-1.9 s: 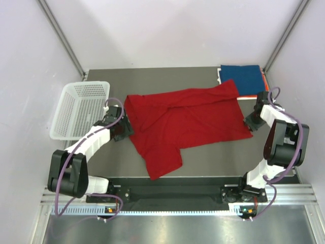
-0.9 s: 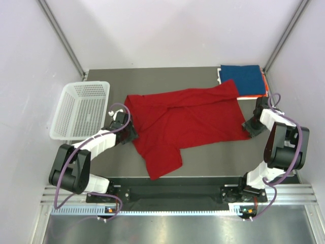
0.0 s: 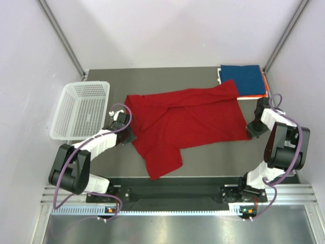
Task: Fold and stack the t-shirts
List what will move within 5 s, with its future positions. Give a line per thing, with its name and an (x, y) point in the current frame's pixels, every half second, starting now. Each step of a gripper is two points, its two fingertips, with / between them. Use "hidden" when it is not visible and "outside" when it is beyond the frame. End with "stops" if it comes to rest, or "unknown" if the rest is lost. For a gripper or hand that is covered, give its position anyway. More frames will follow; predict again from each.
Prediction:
red t-shirt: (182, 124) (181, 124) (181, 124) (181, 125) (183, 130) (186, 134) stops
robot's left gripper: (131, 140)/(131, 140) (129, 140)/(129, 140) (129, 139)/(129, 139) (127, 138)/(127, 138) (125, 142)/(125, 142) (119, 141)/(125, 139) (126, 114)/(135, 111) (130, 106)/(138, 103) (132, 110)/(138, 108) (133, 110)/(133, 110) (131, 108)/(131, 108)
robot's right gripper: (250, 137)/(251, 138) (254, 139)/(254, 139) (245, 137)/(248, 141) (250, 141)/(250, 141) (256, 147)/(256, 147) (262, 151)/(265, 154) (244, 111)/(251, 116) (238, 104)/(244, 108) (237, 103)/(243, 106) (241, 104)/(241, 104) (242, 105)/(242, 105)

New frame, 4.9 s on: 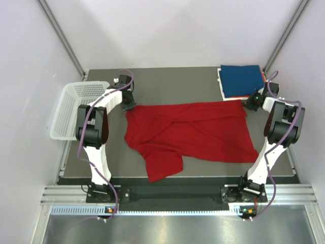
robot's left gripper: (131, 110)/(131, 110) (128, 105)/(132, 104) (146, 111)/(152, 110) (158, 118)/(163, 119) (157, 116)/(162, 117) (158, 114)/(163, 115) (161, 116)/(161, 116) (171, 125)/(171, 125) (156, 126)/(161, 126) (127, 118)/(133, 116) (129, 110)/(134, 108)
robot's right gripper: (242, 105)/(242, 105) (242, 103)/(245, 107) (205, 101)/(210, 103) (201, 107)/(207, 108) (201, 107)/(207, 108) (201, 107)/(207, 109) (202, 108)/(208, 109) (204, 105)/(210, 106) (194, 113)/(200, 114) (186, 122)/(191, 123) (191, 122)/(196, 124)

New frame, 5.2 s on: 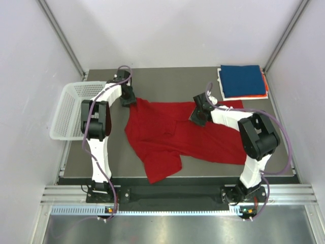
robot's left gripper: (129, 107)/(134, 105) (124, 102)/(131, 100) (135, 125)/(140, 122) (140, 137)/(145, 134) (140, 139)/(145, 137) (143, 137)/(143, 137) (141, 135)/(143, 134) (140, 139)/(144, 138) (142, 136)/(142, 136) (143, 136)/(143, 136) (145, 137)/(145, 137)
robot's right gripper: (192, 120)/(196, 123) (191, 113)/(196, 116) (169, 128)/(176, 130) (170, 130)/(175, 131) (172, 132)/(176, 132) (174, 132)/(174, 132) (173, 130)/(173, 130) (174, 133)/(174, 133) (174, 133)/(174, 133) (174, 130)/(174, 130) (179, 128)/(179, 128)

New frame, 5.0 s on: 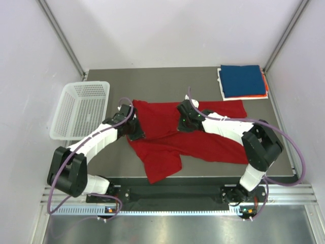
robot's left gripper: (145, 137)/(145, 137) (147, 143)/(147, 143) (136, 124)/(142, 121) (129, 110)/(133, 107) (127, 115)/(130, 113) (133, 109)/(138, 106) (135, 112)/(139, 110) (138, 112)/(138, 112) (137, 115)/(137, 115) (131, 117)/(135, 114) (138, 114)/(142, 111)
robot's right gripper: (179, 129)/(179, 129) (180, 131)/(180, 131) (182, 133)/(182, 133) (183, 133)/(183, 133) (187, 132)/(187, 132) (186, 132)/(186, 132) (186, 133)/(186, 133) (187, 135)/(187, 135) (188, 133)/(188, 133) (193, 134)/(196, 135) (221, 122)/(224, 124)

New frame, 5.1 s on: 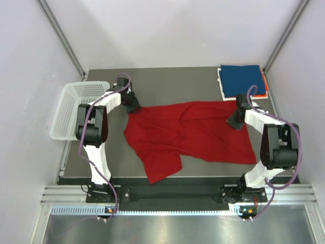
robot's left gripper: (137, 112)/(141, 109) (135, 110)/(140, 108) (139, 127)/(145, 125) (141, 128)/(147, 125) (145, 126)/(145, 126) (138, 124)/(139, 123) (137, 119)/(144, 116) (138, 126)/(145, 123) (141, 123)/(141, 123) (134, 122)/(138, 120) (138, 117)/(143, 115)
robot's right gripper: (230, 125)/(232, 127) (242, 117)/(245, 120) (244, 119)/(246, 122) (245, 120)/(248, 122) (247, 120)/(247, 120) (247, 120)/(247, 120) (244, 119)/(246, 122) (242, 120)/(245, 122) (244, 122)/(244, 122) stops

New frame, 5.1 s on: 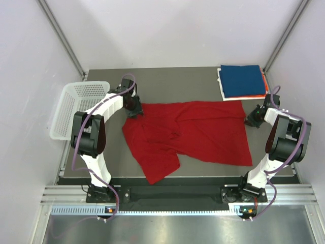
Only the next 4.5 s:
robot's left gripper: (137, 118)/(143, 116) (140, 120)/(140, 120) (135, 118)/(135, 118) (135, 115)/(139, 113) (137, 120)/(141, 118) (138, 118)/(138, 118) (137, 118)/(137, 118) (135, 116)/(137, 116) (136, 108)/(141, 107) (137, 107)/(142, 106)
robot's right gripper: (245, 123)/(245, 123) (247, 125)/(247, 125) (249, 125)/(249, 125) (250, 126)/(250, 126) (249, 126)/(249, 126) (250, 126)/(250, 126) (250, 126)/(250, 126) (250, 126)/(250, 126) (247, 125)/(249, 127) (238, 112)/(239, 114)

